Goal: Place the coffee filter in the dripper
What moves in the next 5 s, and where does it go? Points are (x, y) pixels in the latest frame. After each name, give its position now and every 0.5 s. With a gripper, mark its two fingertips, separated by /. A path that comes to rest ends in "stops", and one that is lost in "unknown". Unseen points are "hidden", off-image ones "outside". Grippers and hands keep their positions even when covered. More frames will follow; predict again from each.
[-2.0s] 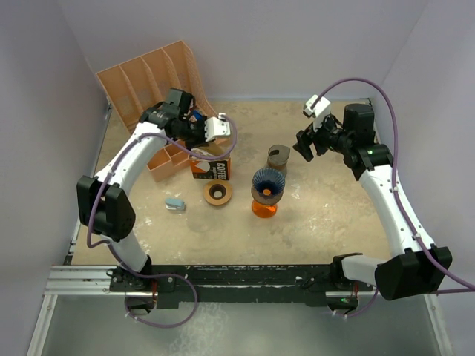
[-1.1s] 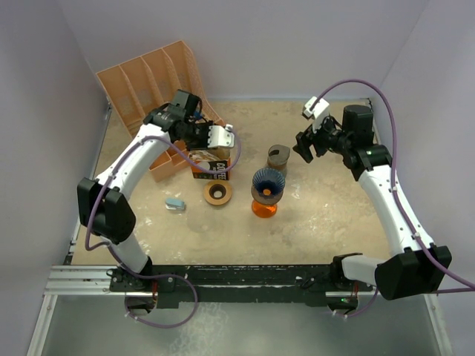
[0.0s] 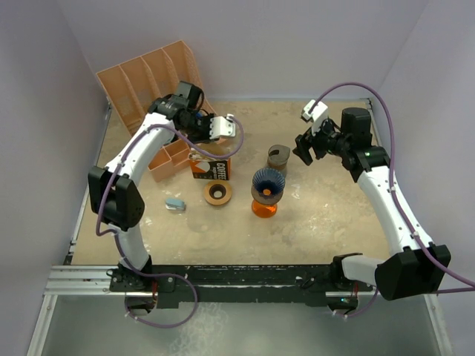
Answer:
robot's left gripper: (210, 139)/(210, 143) (201, 144)/(201, 145) (201, 139)/(201, 144) (210, 140)/(209, 145) (209, 144)/(208, 145) (205, 138)/(205, 139) (194, 132)/(195, 142) (199, 137)/(201, 149) (207, 140)/(208, 148) (213, 142)/(214, 143) (212, 139)/(212, 140)
robot's right gripper: (294, 150)/(308, 134) (294, 150)/(308, 134) (294, 151)/(308, 135) (294, 151)/(309, 135) (294, 152)/(309, 136) (295, 152)/(309, 136) (292, 137)/(306, 120) (290, 139)/(304, 121) (290, 143)/(303, 125) stops

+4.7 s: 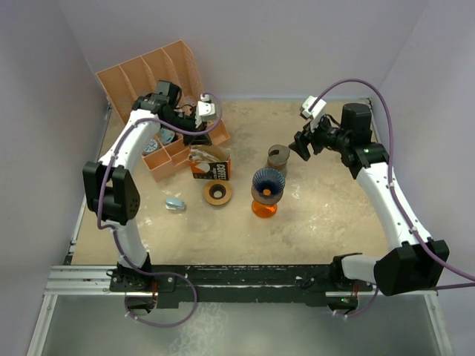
robot's left gripper: (213, 143)/(213, 144) (211, 136)/(211, 137) (207, 141)/(207, 152) (212, 147)/(212, 151) (214, 140)/(214, 140) (209, 134)/(209, 136) (169, 112)/(182, 120) (132, 108)/(154, 110) (132, 108)/(155, 110) (134, 109)/(157, 111) (138, 110)/(161, 114)
robot's right gripper: (290, 145)/(303, 128) (290, 145)/(303, 128) (290, 146)/(303, 128) (290, 147)/(303, 130) (289, 148)/(303, 131) (289, 147)/(302, 130) (247, 127)/(254, 108) (212, 135)/(216, 119) (208, 140)/(210, 135) (209, 137)/(209, 137) (207, 128)/(207, 128)

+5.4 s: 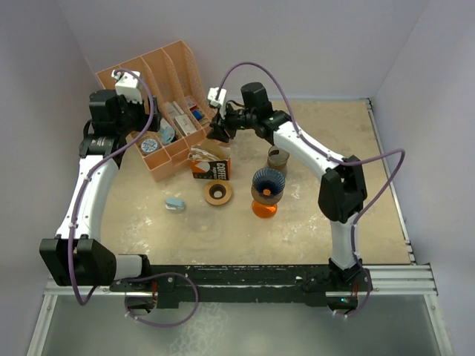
brown paper coffee filter: (215, 152) (214, 151) (214, 140) (225, 132) (236, 138) (237, 143) (239, 143) (243, 139) (245, 141) (248, 143) (249, 143)
robot's left gripper: (139, 111)/(161, 114) (139, 111)/(161, 114) (139, 111)/(162, 114) (176, 124)/(190, 136) (201, 133)/(204, 144) (223, 141)/(224, 151) (227, 147)/(227, 148) (230, 144)/(230, 145) (227, 151)/(227, 153) (222, 151)/(220, 159) (230, 130)/(229, 149)
robot's right gripper: (207, 137)/(209, 127) (205, 141)/(205, 141) (206, 127)/(206, 126) (221, 121)/(221, 121) (235, 128)/(235, 128) (233, 132)/(233, 132) (236, 130)/(236, 129) (243, 124)/(243, 124) (246, 125)/(246, 125) (253, 128)/(253, 128) (255, 132)/(255, 132)

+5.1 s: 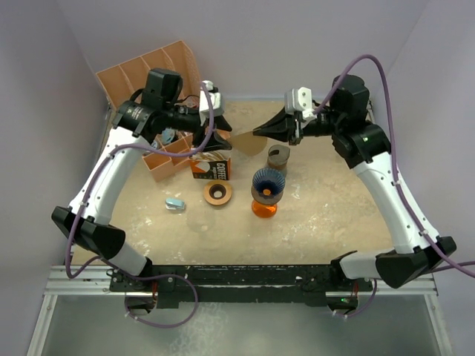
brown paper coffee filter: (249, 143) (247, 135) (246, 129) (247, 122) (250, 110) (254, 95) (253, 86) (259, 82) (263, 81) (265, 82) (266, 84)
robot's left gripper: (233, 131)/(233, 147) (244, 138)/(244, 138) (247, 123)/(248, 123) (243, 111)/(243, 111) (221, 101)/(229, 103) (209, 94)/(222, 100) (226, 88)/(242, 99) (245, 100)/(261, 115) (249, 94)/(267, 109) (248, 90)/(265, 103) (249, 90)/(267, 104)
robot's right gripper: (254, 131)/(254, 131) (249, 123)/(249, 123) (249, 107)/(249, 107) (252, 97)/(252, 97) (257, 95)/(257, 94) (265, 80)/(265, 80) (263, 71)/(264, 71) (268, 67)/(268, 67) (271, 68)/(271, 68) stops

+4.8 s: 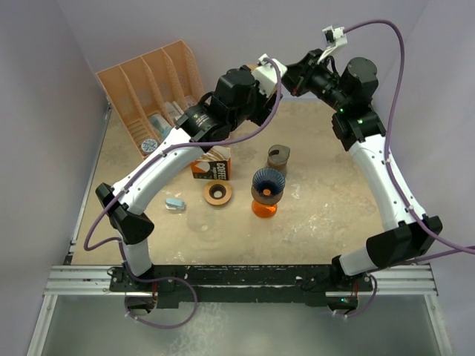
brown paper coffee filter: (266, 83) (266, 86) (266, 87) (266, 87) (267, 90) (268, 90) (268, 92) (268, 93) (257, 88) (252, 83) (254, 82)
robot's left gripper: (250, 90)/(268, 105) (249, 90)/(265, 103) (252, 92)/(263, 100) (254, 93)/(262, 100) (258, 96)/(262, 99) (260, 97)/(261, 98) (261, 98)/(262, 99) (261, 99)/(261, 100) (253, 98)/(254, 98) (252, 94)/(253, 94) (255, 95)/(256, 94)
robot's right gripper: (274, 69)/(274, 69) (273, 72)/(274, 72) (274, 72)/(275, 72) (275, 73)/(275, 73) (275, 73)/(275, 73) (275, 74)/(276, 74) (275, 74)/(276, 74) (276, 76)/(288, 69) (279, 78)/(296, 64) (275, 85)/(291, 70) (269, 85)/(284, 71)

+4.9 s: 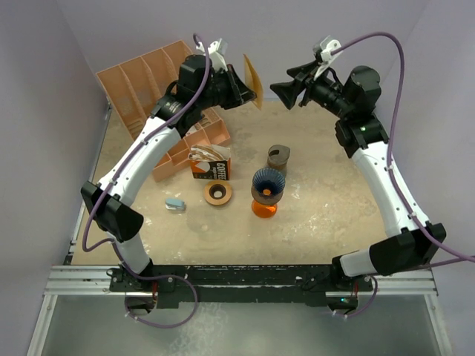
brown paper coffee filter: (253, 82) (259, 85) (260, 85) (262, 85) (264, 85) (267, 85) (268, 86) (270, 87) (269, 92) stops
robot's left gripper: (255, 94)/(255, 94) (260, 97)/(261, 97) (260, 98)/(261, 98) (260, 98)/(261, 98) (261, 97)/(263, 97) (252, 95)/(269, 98) (247, 88)/(267, 90) (248, 87)/(270, 89) (245, 82)/(268, 84) (244, 81)/(260, 83) (243, 82)/(257, 83)
robot's right gripper: (271, 84)/(286, 70) (259, 89)/(272, 76) (264, 84)/(273, 76) (264, 84)/(271, 80) (270, 80)/(270, 80) (273, 79)/(273, 79) (273, 80)/(273, 80) (273, 81)/(273, 81) (268, 87)/(268, 87) stops

